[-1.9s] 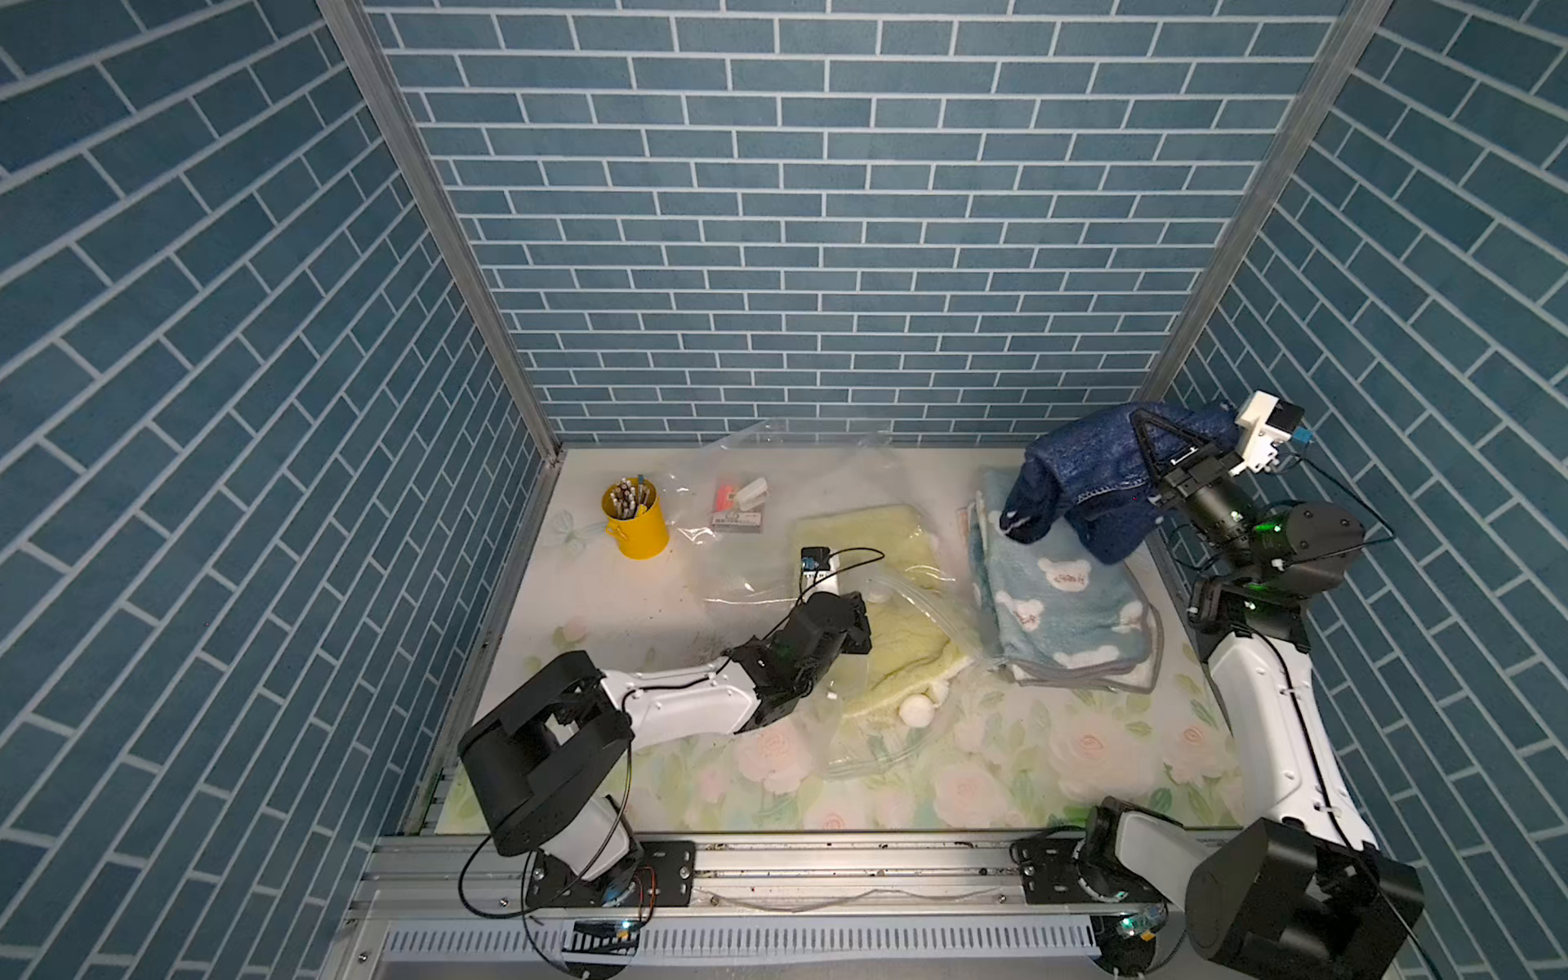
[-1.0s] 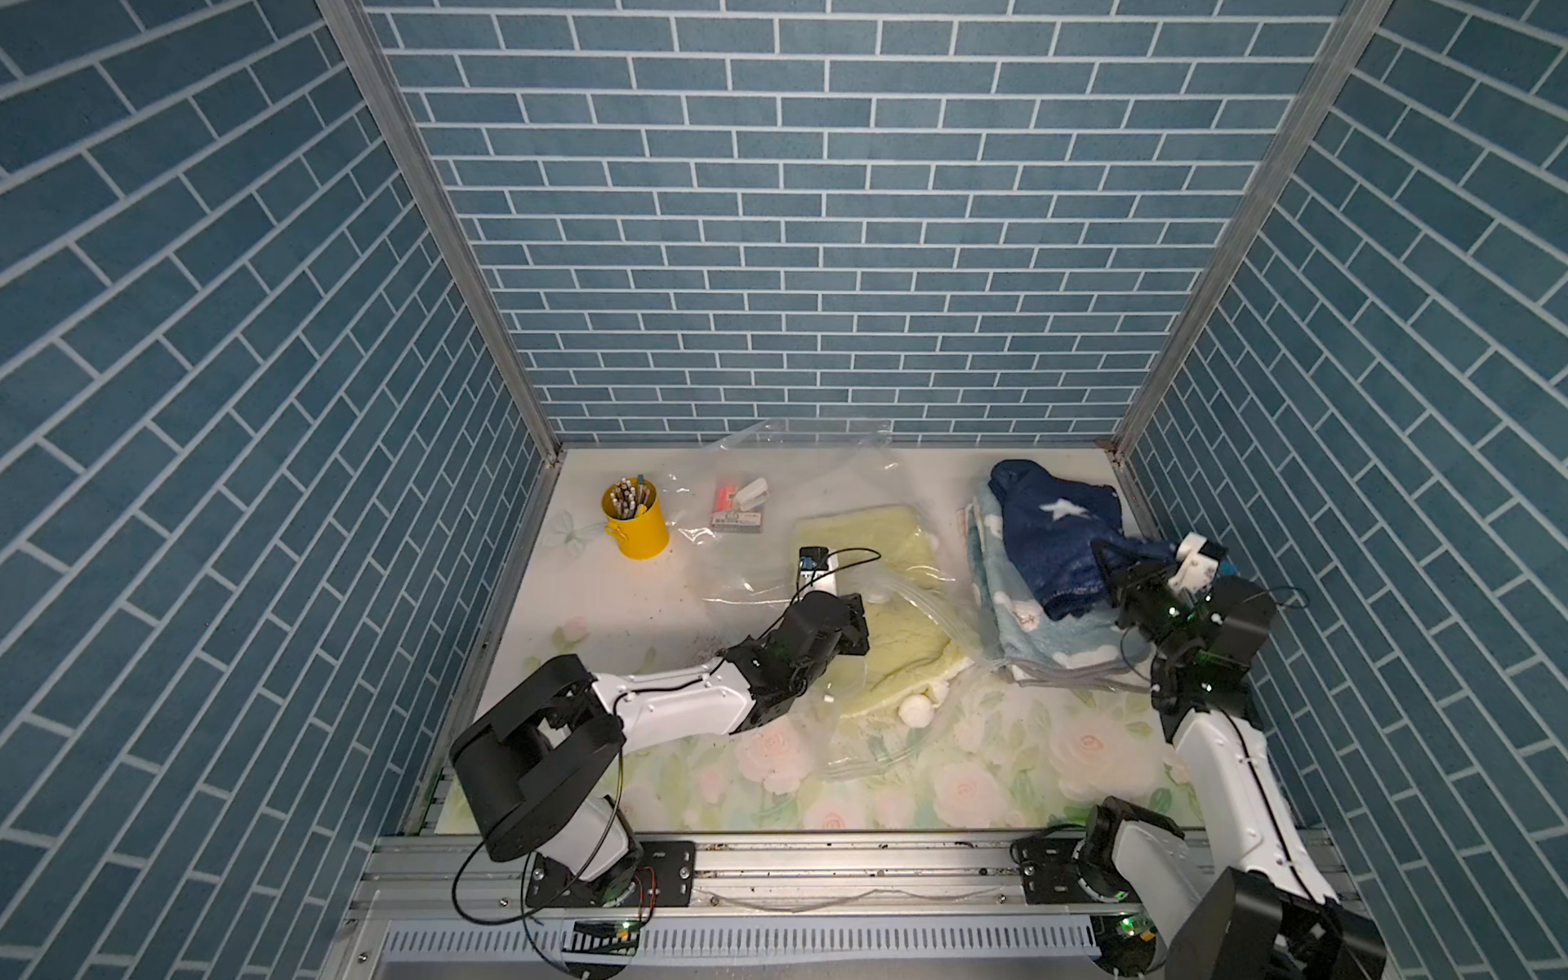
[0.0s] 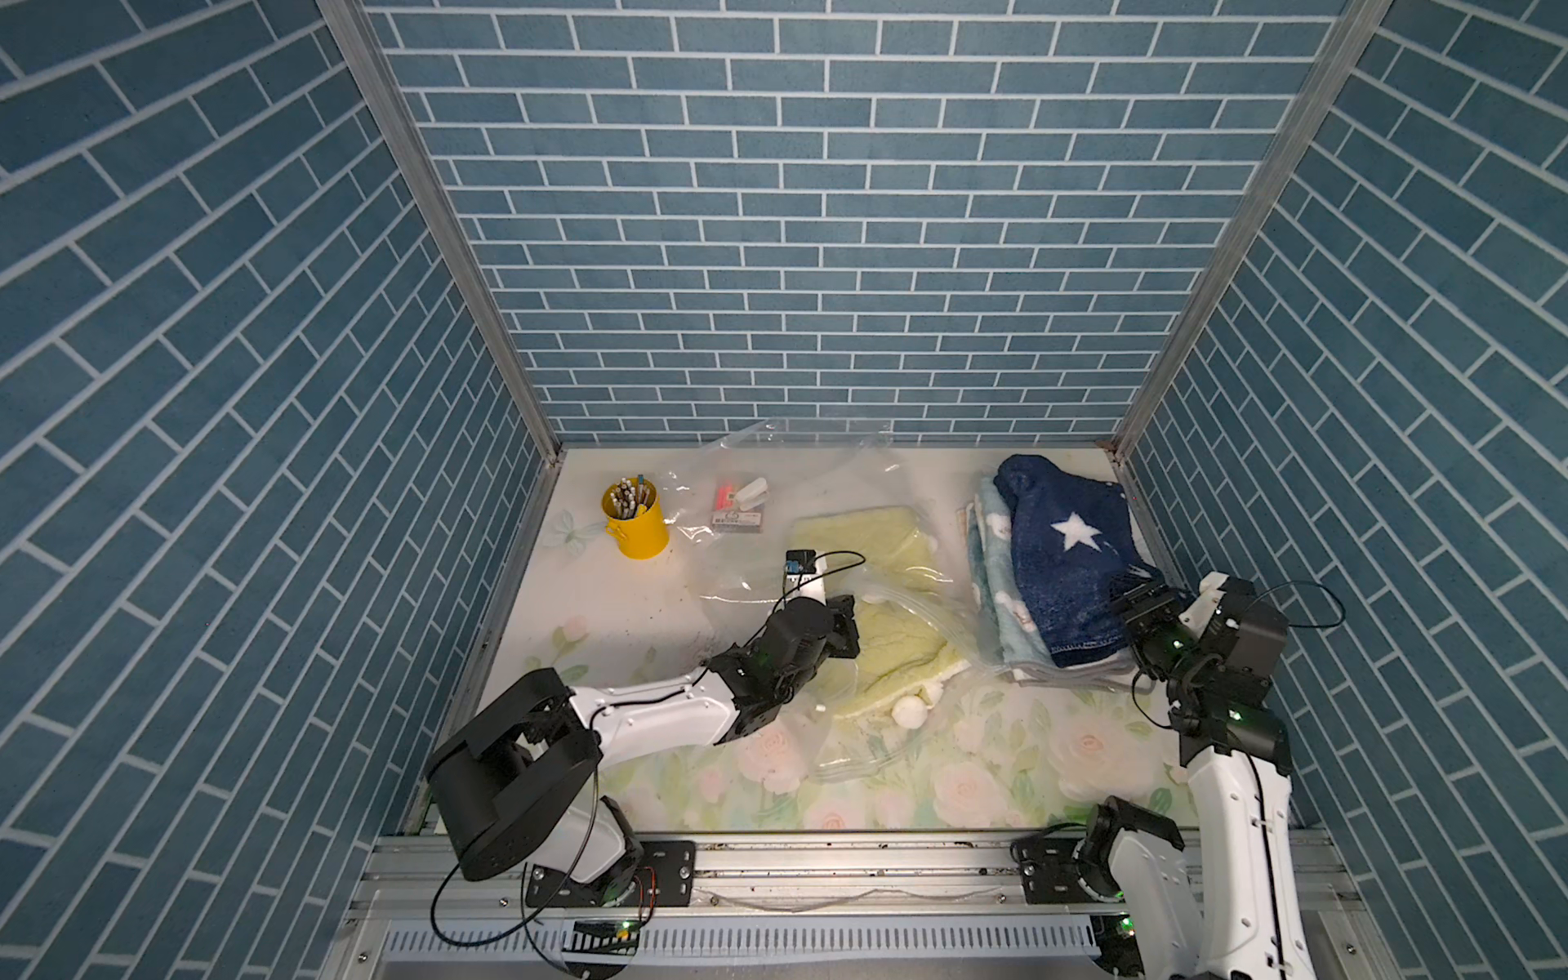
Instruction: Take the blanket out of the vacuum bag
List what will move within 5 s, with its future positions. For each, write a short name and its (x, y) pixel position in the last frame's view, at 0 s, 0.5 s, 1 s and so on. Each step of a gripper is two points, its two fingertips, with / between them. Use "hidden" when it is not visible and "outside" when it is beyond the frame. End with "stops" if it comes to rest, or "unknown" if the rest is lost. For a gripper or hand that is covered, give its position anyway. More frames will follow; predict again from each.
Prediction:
right gripper: (1125, 571)/(1112, 593) (1137, 553)/(1126, 589) (1114, 551)/(1100, 585) (1036, 520)/(1038, 536) (986, 501)/(1003, 508) (1031, 475)/(1041, 488) (1018, 478)/(1026, 492) (1053, 487)/(1044, 515) (1010, 588)/(1021, 604) (1021, 586)/(1031, 603) (1031, 586)/(1039, 604)

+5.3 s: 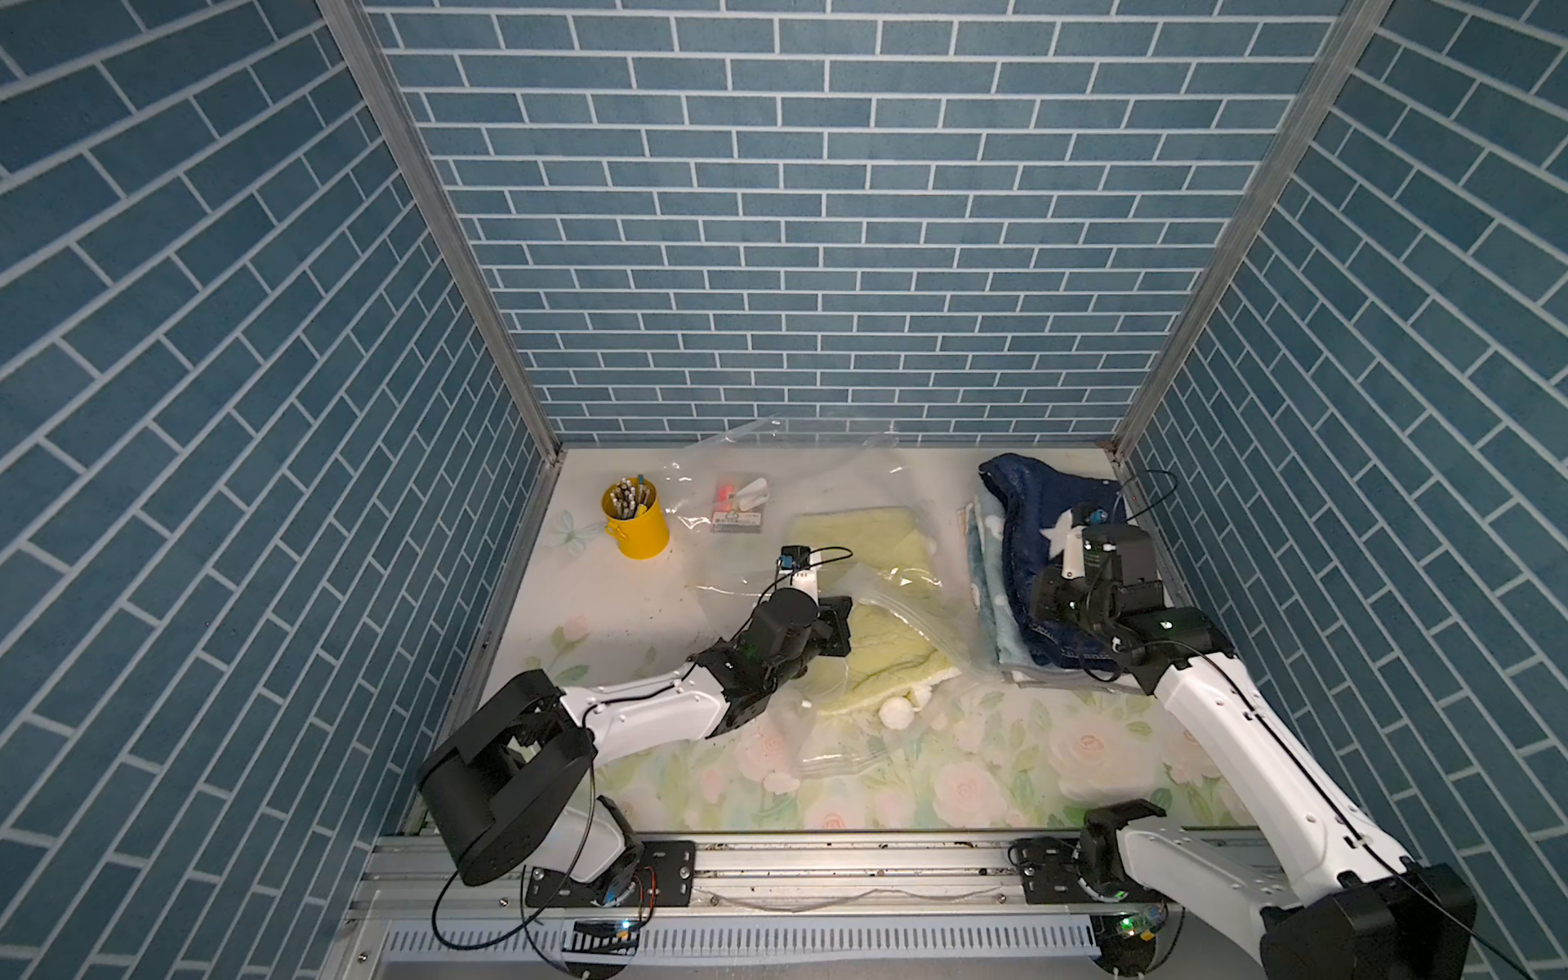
right gripper: (1036, 586)/(1044, 605) (1065, 579)/(1061, 604) (1129, 586)/(1117, 610) (1133, 588)/(1122, 609) (1142, 582)/(1131, 605) (1124, 559)/(1110, 587) (1064, 518)/(1061, 538) (993, 489)/(1008, 497) (983, 464)/(995, 474) (972, 495)/(979, 511) (1007, 497)/(998, 528)

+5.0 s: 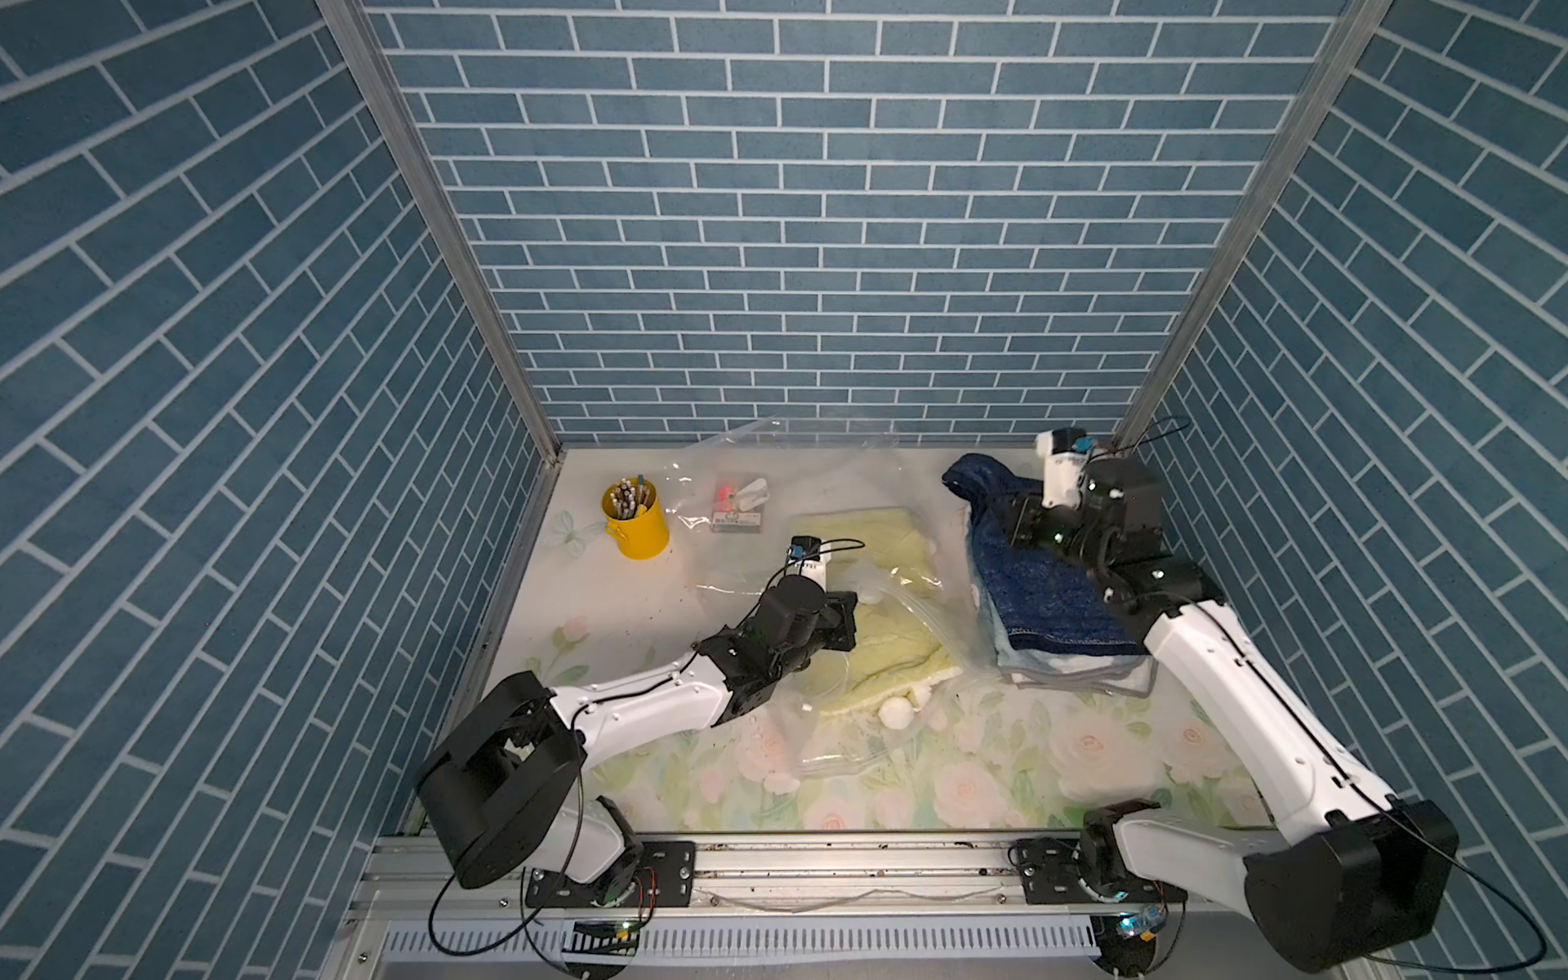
left gripper: (853, 598)/(853, 642) (854, 599)/(853, 642) (861, 593)/(857, 639) (869, 593)/(863, 640) (879, 597)/(868, 647) (888, 602)/(874, 653) stops
right gripper: (1009, 497)/(1000, 529) (888, 656)/(893, 666) (877, 689)/(885, 702) (876, 698)/(887, 716) (874, 698)/(888, 723) (873, 698)/(889, 729) (871, 694)/(888, 729) (871, 686)/(885, 721) (875, 676)/(879, 700) (877, 676)/(882, 690) (886, 686)/(891, 697)

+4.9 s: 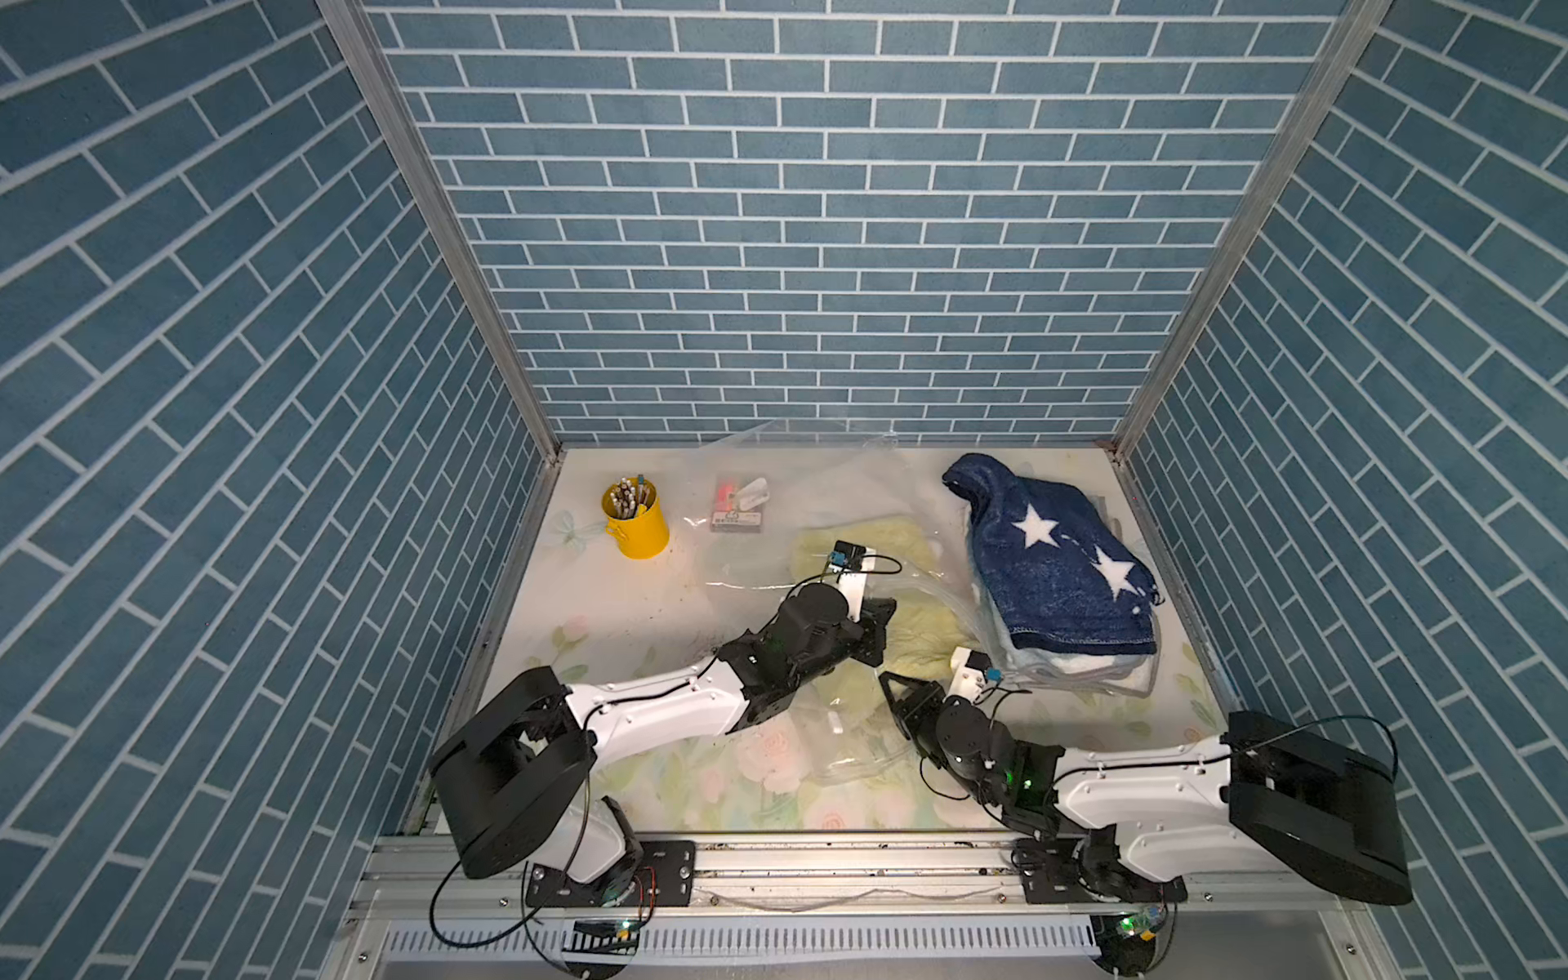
pale yellow blanket with pompoms: (885, 615) (889, 626) (887, 623) (887, 622) (901, 625) (919, 628) (937, 631) (954, 541) (1026, 434) (1098, 400) (1104, 449)
left gripper: (894, 603)/(879, 659) (894, 606)/(879, 661) (894, 607)/(879, 661) (894, 608)/(879, 661) (891, 603)/(881, 654) (887, 597)/(883, 645) (883, 592)/(884, 636) (873, 600)/(879, 641) (865, 606)/(873, 646) stops
right gripper: (879, 674)/(885, 684) (889, 694)/(895, 710) (883, 685)/(892, 710) (885, 684)/(894, 713) (900, 651)/(909, 672) (923, 613)/(931, 629) (946, 576)/(953, 587) (970, 453)/(977, 463) (1055, 342)/(1062, 351) (1123, 336)/(1130, 346) (1124, 392)/(1131, 402)

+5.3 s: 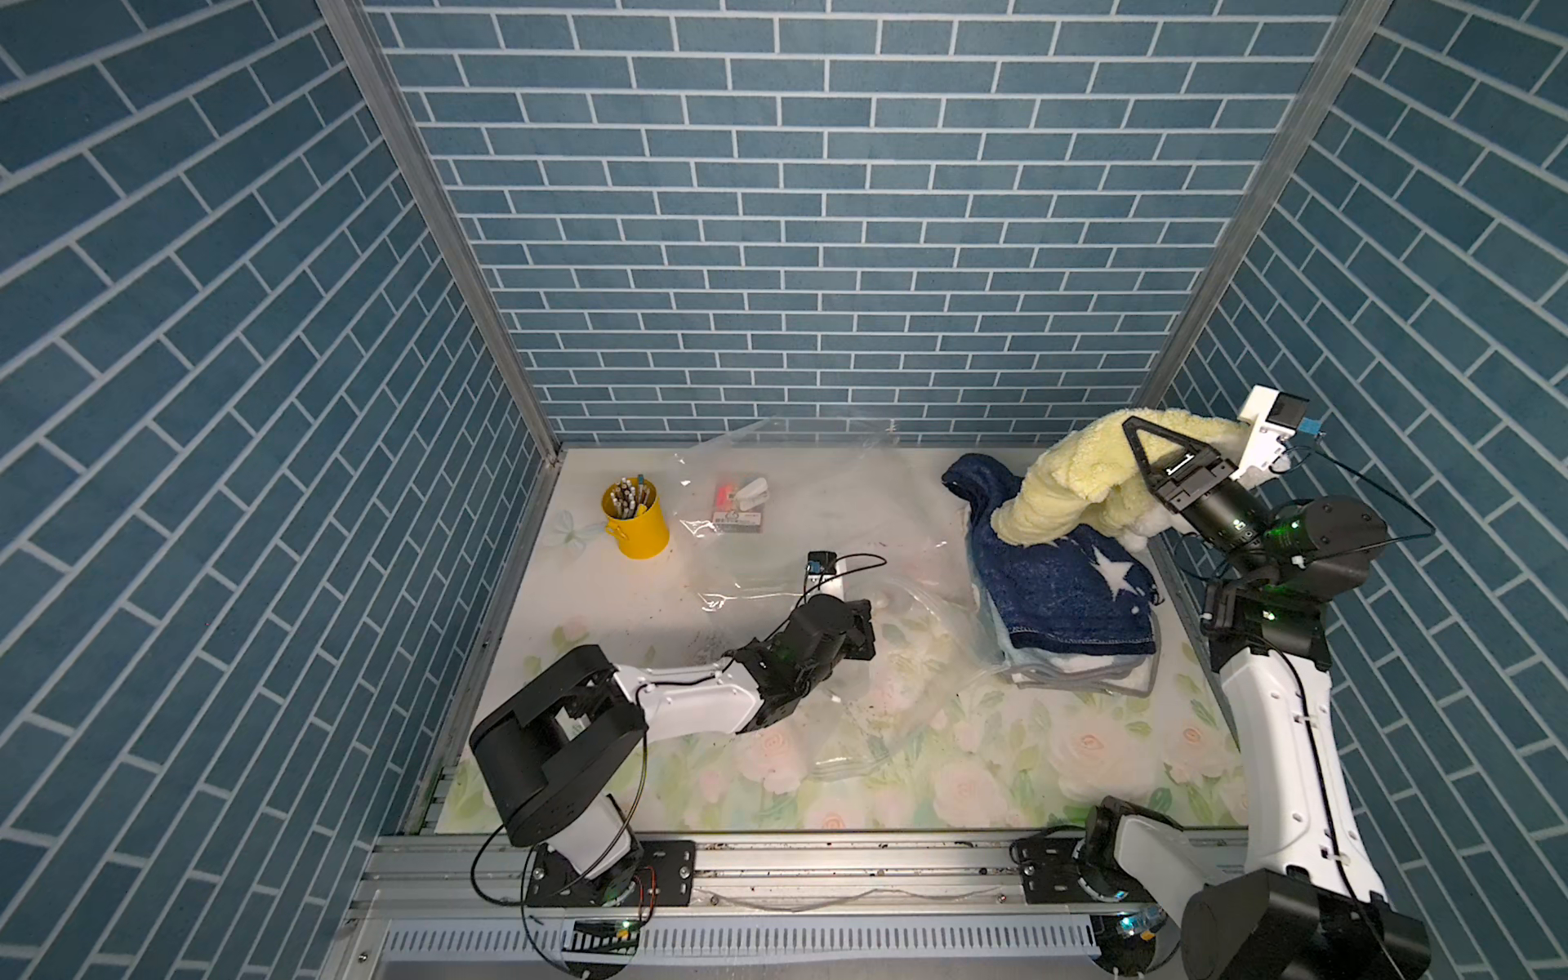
pale yellow blanket with pompoms: (1107, 475) (1088, 394) (1053, 489) (1053, 506) (1056, 531) (1061, 550) stops
right gripper: (1125, 421)/(1132, 431) (1112, 304)/(1120, 314) (1070, 497)/(1075, 507) (1076, 518)/(1081, 528) (1072, 574)/(1077, 585) (1056, 619)/(1064, 639) (1043, 627)/(1053, 650) (1031, 627)/(1043, 651) (1018, 624)/(1032, 650) (1008, 609)/(1020, 636) (1044, 530)/(1060, 561)

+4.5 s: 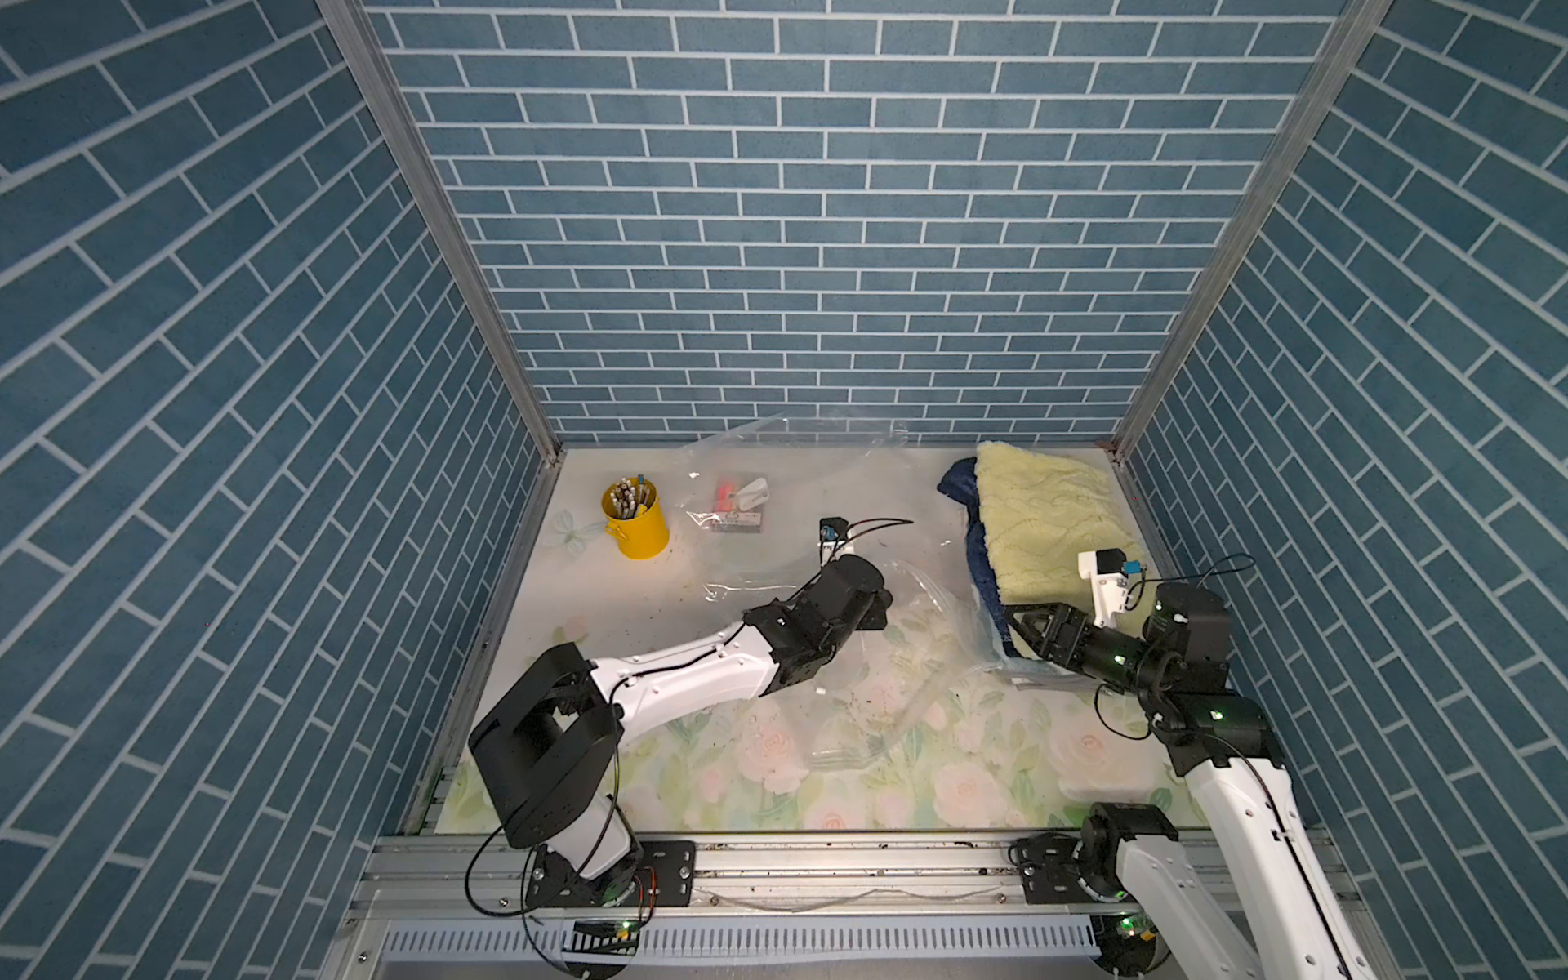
clear plastic vacuum bag: (835, 576) (826, 581) (811, 590) (816, 603) (813, 620) (816, 622) (813, 625) (811, 632) (807, 636) (799, 645) (791, 666)
left gripper: (882, 590)/(885, 622) (858, 598)/(862, 639) (833, 625)/(835, 666) (860, 605)/(850, 657) (882, 635)/(860, 686) (867, 666)/(845, 715) (892, 688)/(858, 733) (899, 718)/(855, 757) (885, 709)/(847, 752) (867, 699)/(831, 749) (855, 691)/(813, 747)
right gripper: (1007, 608)/(1019, 635) (1046, 524)/(1063, 556) (1041, 563)/(1051, 588) (1054, 527)/(1063, 554) (1129, 532)/(1125, 551) (1102, 556)/(1098, 573) (1115, 532)/(1112, 561) (1100, 534)/(1102, 566) (951, 573)/(968, 609) (843, 661)/(857, 681) (835, 661)/(848, 679)

